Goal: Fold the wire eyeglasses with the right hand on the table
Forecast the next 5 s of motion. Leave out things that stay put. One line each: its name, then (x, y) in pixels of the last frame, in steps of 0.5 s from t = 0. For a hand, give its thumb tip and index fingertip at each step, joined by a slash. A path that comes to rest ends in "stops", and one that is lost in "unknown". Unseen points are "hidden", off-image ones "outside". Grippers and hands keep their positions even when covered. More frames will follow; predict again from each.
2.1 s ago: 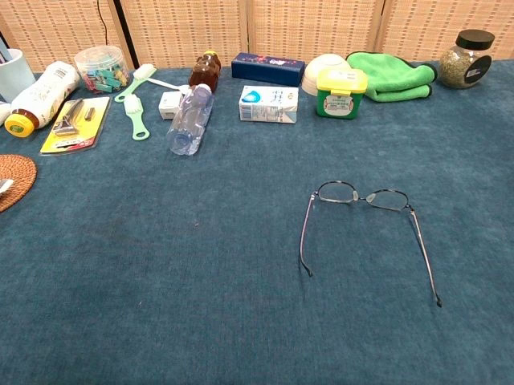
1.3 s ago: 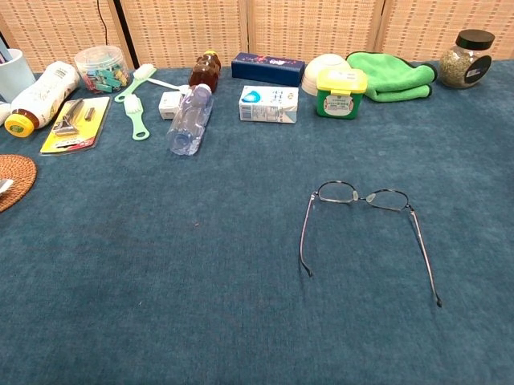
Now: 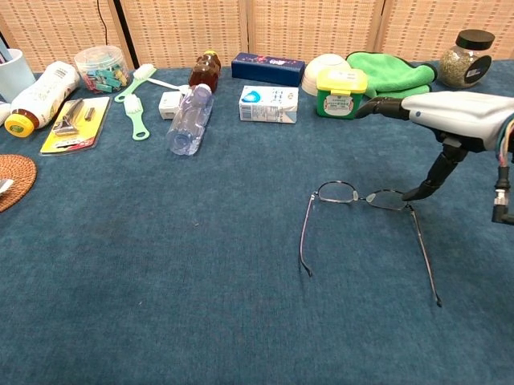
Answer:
wire eyeglasses: (368, 223) (368, 223) (370, 221) (383, 211) (407, 201) (434, 191) (449, 188) (449, 185) (453, 171) (456, 168) (456, 168)
right robot hand: (402, 198)/(356, 116) (380, 217)/(331, 139) (364, 207)/(321, 132) (380, 190)/(343, 118) (415, 179)/(384, 108) (451, 173)/(423, 103) (451, 173)/(419, 101) (411, 171)/(380, 103) (431, 153)/(404, 89) (447, 146)/(416, 91) (473, 156)/(437, 108)

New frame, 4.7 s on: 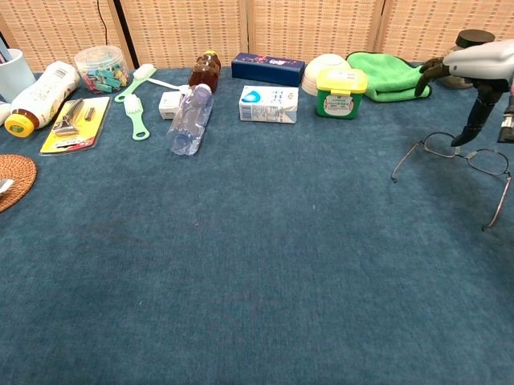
wire eyeglasses: (456, 168) (456, 168) (456, 168) (456, 168) (454, 167) (449, 166) (445, 170) (445, 179) stops
right robot hand: (451, 145)/(417, 95) (488, 163)/(451, 116) (510, 175)/(475, 129) (512, 187)/(477, 141) (504, 193)/(467, 148) (493, 196)/(461, 155) (484, 196)/(463, 164) (478, 192)/(472, 166) (473, 181)/(477, 155) (474, 172)/(467, 143) (458, 175)/(426, 125)

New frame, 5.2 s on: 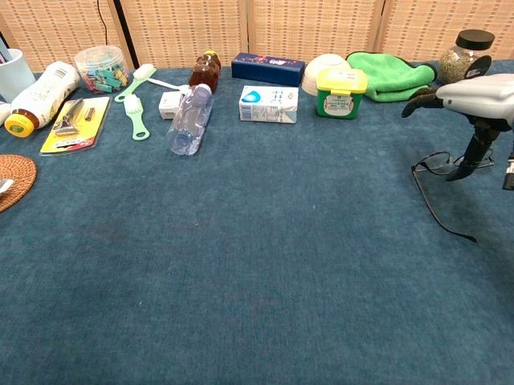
wire eyeglasses: (449, 180) (449, 180) (449, 180) (449, 180) (457, 185) (470, 190) stops
right robot hand: (447, 180)/(403, 116) (430, 195)/(384, 129) (413, 164)/(386, 124) (420, 144)/(399, 111) (431, 160)/(411, 132) (438, 173)/(412, 140) (452, 177)/(421, 134) (466, 195)/(433, 145) (467, 201)/(436, 146) (467, 209)/(441, 153) (463, 213)/(439, 154)

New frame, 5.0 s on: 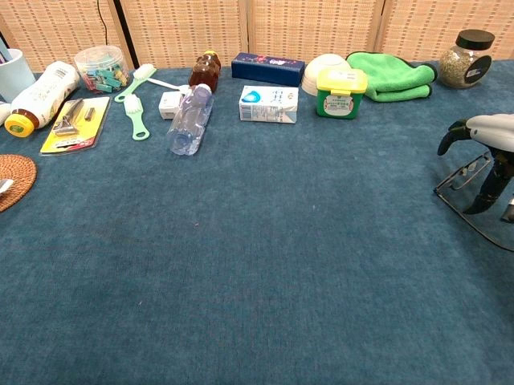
wire eyeglasses: (470, 190) (469, 192) (474, 189) (478, 188) (481, 189) stops
right robot hand: (463, 213)/(439, 154) (457, 223)/(438, 164) (463, 222)/(445, 166) (467, 220)/(451, 171) (470, 216)/(461, 179) (469, 209)/(471, 181) (473, 206)/(469, 177) (480, 187)/(462, 137) (474, 187)/(452, 116) (463, 208)/(439, 132) (461, 224)/(433, 146)

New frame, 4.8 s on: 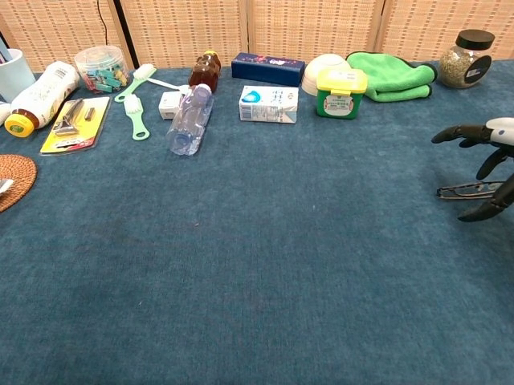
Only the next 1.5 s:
wire eyeglasses: (480, 189) (487, 196) stops
right robot hand: (459, 218)/(432, 141) (463, 233)/(434, 152) (492, 199)/(460, 126) (512, 171)/(482, 104)

